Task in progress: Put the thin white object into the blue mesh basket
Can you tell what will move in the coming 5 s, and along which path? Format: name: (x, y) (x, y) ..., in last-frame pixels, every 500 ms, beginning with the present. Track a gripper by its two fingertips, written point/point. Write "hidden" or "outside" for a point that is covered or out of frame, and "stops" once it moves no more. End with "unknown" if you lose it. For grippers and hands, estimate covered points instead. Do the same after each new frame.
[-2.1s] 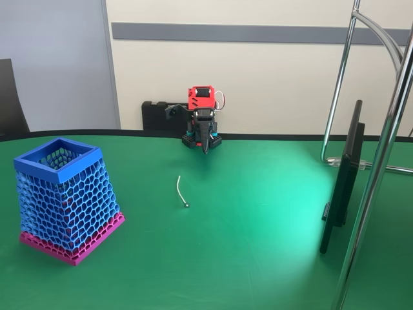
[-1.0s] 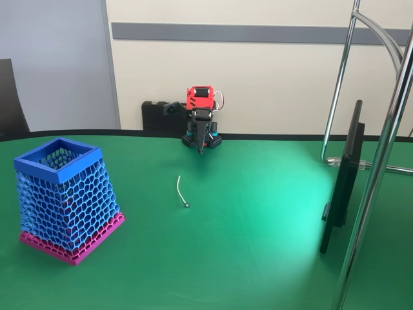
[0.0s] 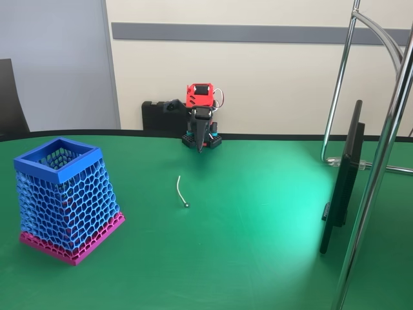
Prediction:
black robot gripper: (199, 151)/(199, 152) (191, 149)/(193, 149) (184, 146)/(186, 146) (177, 143)/(179, 143) (182, 164)/(184, 163) (184, 181)/(188, 180) (182, 191)/(189, 190) (180, 197)/(191, 196) (180, 202)/(190, 201) (180, 206)/(189, 205) (181, 205)/(187, 204)

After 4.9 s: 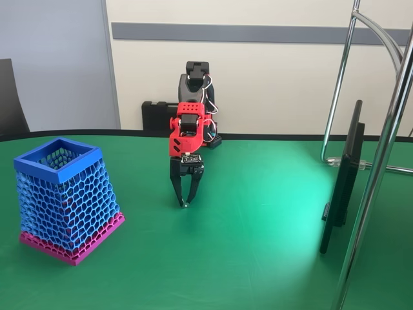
thin white wire with round metal head: (181, 193) (182, 188) (183, 182) (177, 172) (152, 148) (125, 157) (97, 219) (69, 281) stops
black robot gripper: (181, 206)/(188, 205) (179, 199)/(184, 199) (176, 193)/(181, 192) (166, 177)/(171, 177) (141, 142)/(147, 142) (119, 117)/(124, 118) (100, 108)/(106, 110) (82, 99)/(88, 102) (66, 92)/(72, 94) (52, 98)/(56, 99) (54, 101)/(63, 105)

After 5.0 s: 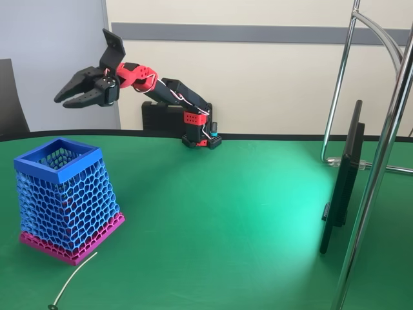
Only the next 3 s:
black robot gripper: (54, 101)/(63, 105) (66, 99)/(82, 106) (76, 83)/(79, 84) (111, 70)/(113, 71) (162, 82)/(164, 82) (179, 106)/(180, 107) (195, 130)/(196, 131)

